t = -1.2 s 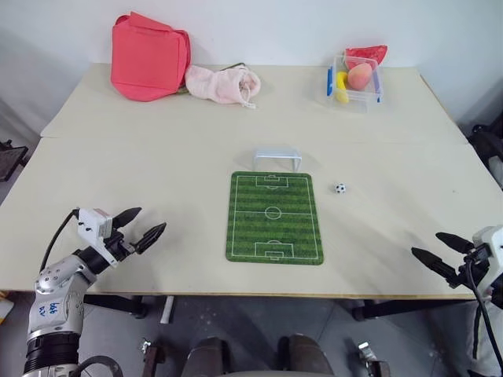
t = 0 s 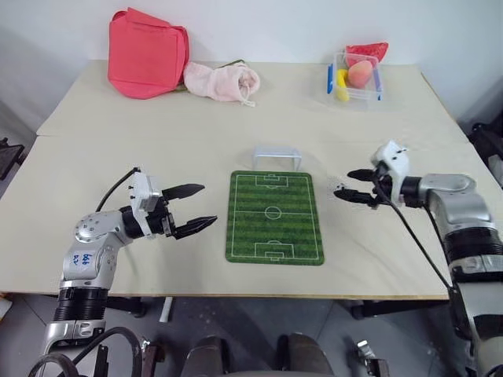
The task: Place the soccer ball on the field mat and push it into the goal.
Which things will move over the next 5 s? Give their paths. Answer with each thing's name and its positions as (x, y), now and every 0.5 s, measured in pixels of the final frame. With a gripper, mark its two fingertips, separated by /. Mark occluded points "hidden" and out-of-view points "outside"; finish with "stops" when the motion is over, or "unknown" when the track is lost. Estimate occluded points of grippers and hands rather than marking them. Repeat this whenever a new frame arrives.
small soccer ball: (340, 188) (333, 183) (316, 188) (277, 232) (267, 247) (267, 247) (268, 245) (268, 240) (270, 228) (276, 172) (286, 147)
green soccer field mat: (273, 217) (270, 216) (268, 215) (274, 215) (272, 214) (272, 214) (272, 214) (272, 214) (273, 210) (277, 198) (277, 198)
white miniature goal: (277, 159) (272, 158) (270, 156) (278, 157) (276, 156) (276, 156) (276, 156) (276, 156) (276, 153) (278, 143) (278, 143)
left gripper: (205, 187)/(218, 218) (206, 203)/(214, 236) (202, 217)/(208, 252) (191, 221)/(195, 257) (187, 221)/(192, 257) (186, 223)/(190, 261) (186, 221)/(190, 258) (186, 218)/(191, 255) (186, 216)/(190, 254) (185, 212)/(190, 249) (177, 205)/(186, 235)
right gripper: (347, 174)/(333, 192) (335, 176)/(325, 190) (315, 183)/(310, 194) (273, 227)/(273, 241) (263, 240)/(265, 254) (263, 240)/(264, 255) (263, 235)/(264, 251) (262, 224)/(262, 238) (261, 236)/(261, 239) (278, 194)/(278, 197) (305, 192)/(300, 203)

